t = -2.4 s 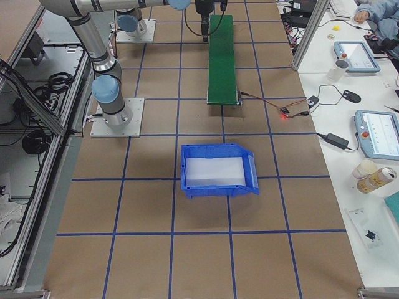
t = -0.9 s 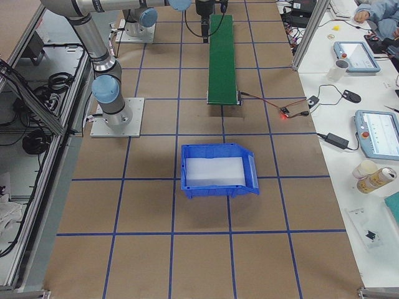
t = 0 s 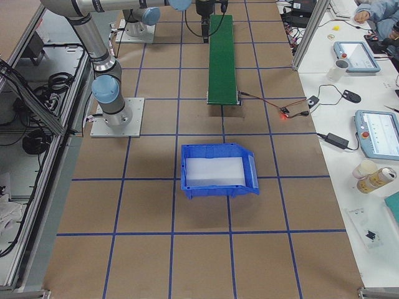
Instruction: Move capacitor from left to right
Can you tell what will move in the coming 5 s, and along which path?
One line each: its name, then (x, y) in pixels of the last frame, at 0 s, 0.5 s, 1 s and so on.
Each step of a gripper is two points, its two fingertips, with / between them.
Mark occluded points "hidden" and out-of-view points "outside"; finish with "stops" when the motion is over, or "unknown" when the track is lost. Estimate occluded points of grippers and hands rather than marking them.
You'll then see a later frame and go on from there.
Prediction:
robot's left gripper: outside outside outside outside/(203, 1) outside outside outside (224, 4)/(224, 6) (229, 12)/(230, 14) (230, 15)/(231, 17) (223, 11)/(226, 16)
robot's right gripper: (208, 31)/(207, 43) (207, 32)/(206, 43) (207, 32)/(206, 43) (207, 33)/(206, 44) (207, 33)/(208, 44) (213, 32)/(214, 44) (219, 41)/(220, 52) (222, 56)/(223, 67) (227, 61)/(229, 72) (227, 63)/(229, 74) (227, 65)/(229, 76)

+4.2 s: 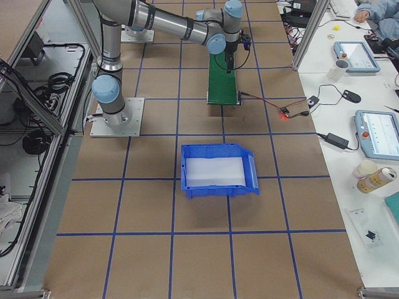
robot's left gripper: (231, 14)/(231, 16) (227, 14)/(228, 17) (220, 6)/(224, 11) outside outside outside outside outside outside outside outside

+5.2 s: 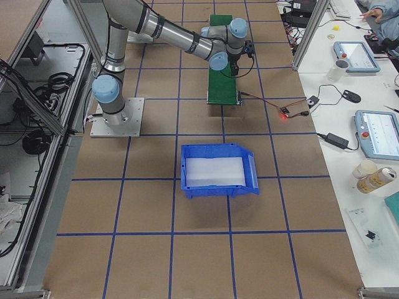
small dark cylindrical capacitor: hidden (232, 74) (232, 74) (232, 75) (231, 80) (232, 99) (232, 118) (228, 139) (222, 162) (218, 178) (218, 178)
robot's right gripper: (229, 62)/(233, 75) (230, 62)/(234, 75) (228, 63)/(233, 75) (226, 66)/(232, 78) (228, 74)/(231, 79) (232, 77)/(234, 81) (233, 104)/(235, 109) (223, 154)/(225, 160) (216, 171)/(217, 178) (221, 165)/(223, 177) (219, 132)/(223, 151)

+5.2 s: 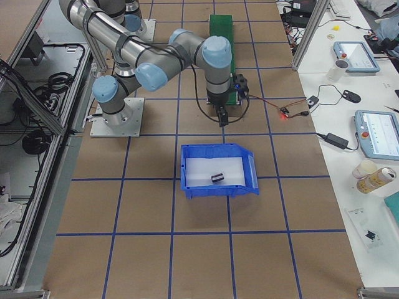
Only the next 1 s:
robot's right gripper: (217, 109)/(223, 127) (216, 57)/(223, 72) (208, 30)/(211, 43)

